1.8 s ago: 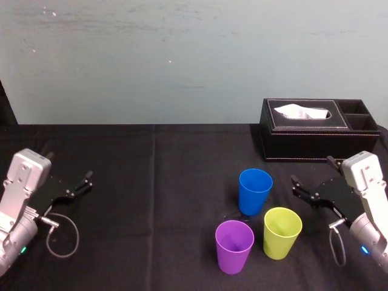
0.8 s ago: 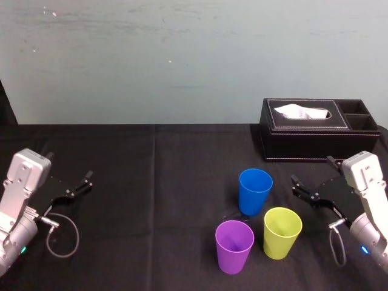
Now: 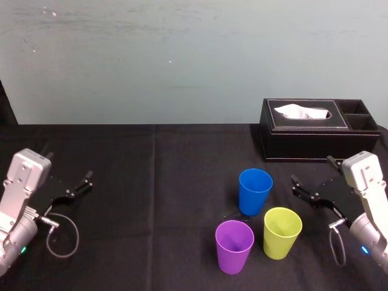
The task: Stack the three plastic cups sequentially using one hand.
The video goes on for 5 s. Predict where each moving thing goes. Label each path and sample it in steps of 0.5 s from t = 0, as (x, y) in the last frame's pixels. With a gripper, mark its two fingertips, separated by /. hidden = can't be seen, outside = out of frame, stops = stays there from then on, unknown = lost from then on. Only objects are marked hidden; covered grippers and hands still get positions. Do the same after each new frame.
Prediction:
yellow-green plastic cup: (281, 233) (281, 233) (281, 233) (281, 233) (281, 233) (281, 233) (281, 233) (281, 232) (280, 229) (281, 214) (270, 178)
robot's right gripper: (294, 175)/(327, 159) (297, 173)/(331, 158) (314, 208)/(348, 194) (299, 248)/(331, 231) (275, 253)/(305, 235) (263, 246)/(294, 229) (261, 238)/(292, 222) (258, 237)/(289, 222) (261, 235)/(286, 223) (263, 218)/(286, 207) (250, 176)/(273, 163)

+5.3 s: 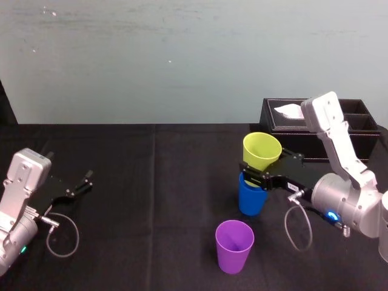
yellow-green plastic cup: (261, 159) (261, 155) (261, 157) (260, 159) (258, 166) (256, 176) (255, 187) stops
robot's right gripper: (242, 163)/(264, 151) (243, 159)/(265, 149) (243, 160)/(264, 150) (242, 162)/(264, 152) (242, 167)/(263, 157) (240, 167)/(266, 156) (238, 168)/(268, 155) (243, 156)/(274, 142) (250, 173)/(281, 156) (263, 216)/(292, 196) (264, 254)/(292, 232)

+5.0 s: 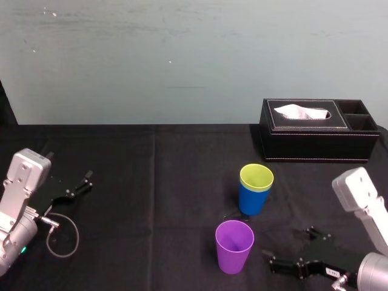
purple plastic cup: (234, 246) (234, 246) (234, 246) (234, 246) (234, 246) (234, 246) (234, 246) (235, 231) (237, 207) (239, 182) (246, 158)
robot's right gripper: (264, 254)/(292, 232) (251, 271)/(278, 245) (241, 271)/(267, 245) (230, 272)/(256, 246) (222, 265)/(249, 241) (216, 261)/(243, 236) (216, 262)/(243, 237) (219, 258)/(239, 240) (220, 252)/(239, 235) (221, 207)/(241, 191) (236, 160)/(256, 147)

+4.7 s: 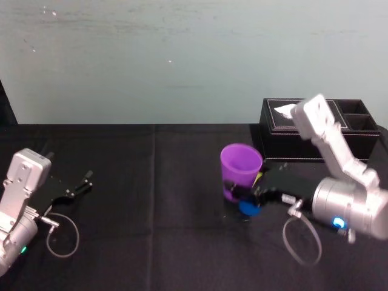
purple plastic cup: (239, 172) (251, 149) (255, 154) (259, 158) (258, 164) (259, 168) (256, 178) (256, 182) stops
robot's right gripper: (226, 182)/(245, 167) (237, 157)/(258, 145) (242, 159)/(263, 149) (245, 165)/(265, 155) (245, 171)/(265, 160) (246, 175)/(266, 165) (244, 176)/(267, 165) (241, 178)/(270, 164) (242, 174)/(271, 160) (252, 157)/(283, 145) (278, 150)/(312, 143)

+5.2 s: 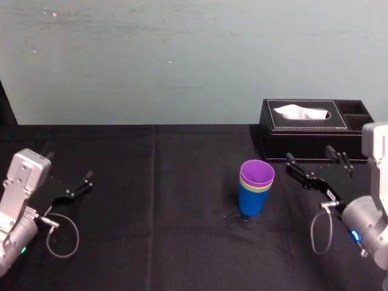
robot's right gripper: (290, 155)/(326, 149) (301, 161)/(339, 158) stops

